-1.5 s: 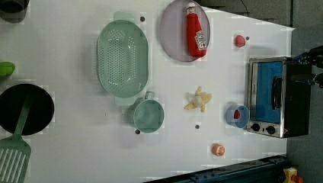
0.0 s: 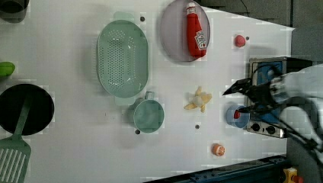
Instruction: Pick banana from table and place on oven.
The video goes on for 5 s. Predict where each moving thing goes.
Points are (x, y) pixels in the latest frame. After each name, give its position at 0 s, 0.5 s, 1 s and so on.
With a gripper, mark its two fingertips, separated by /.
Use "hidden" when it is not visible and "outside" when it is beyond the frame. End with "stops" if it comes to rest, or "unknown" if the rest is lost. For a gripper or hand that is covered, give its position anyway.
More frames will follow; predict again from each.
peeled toy banana: (198, 100) (198, 100) (198, 100) (200, 100) (212, 90) (253, 80) (313, 73) (321, 94) (320, 98) (308, 99) (303, 100)
robot gripper: (223, 95)/(237, 110) (208, 92)/(221, 108) (195, 91)/(206, 106) (190, 100)/(197, 108) (203, 93)/(209, 100) (242, 84)/(249, 91) (306, 74)/(313, 83) outside (313, 99)/(317, 104) (305, 93)/(314, 104) (301, 85)/(313, 101)

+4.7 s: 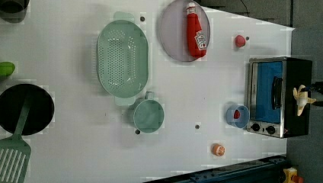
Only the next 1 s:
robot gripper: (301, 90)/(312, 104) (301, 81)/(314, 99) (302, 72)/(315, 94)

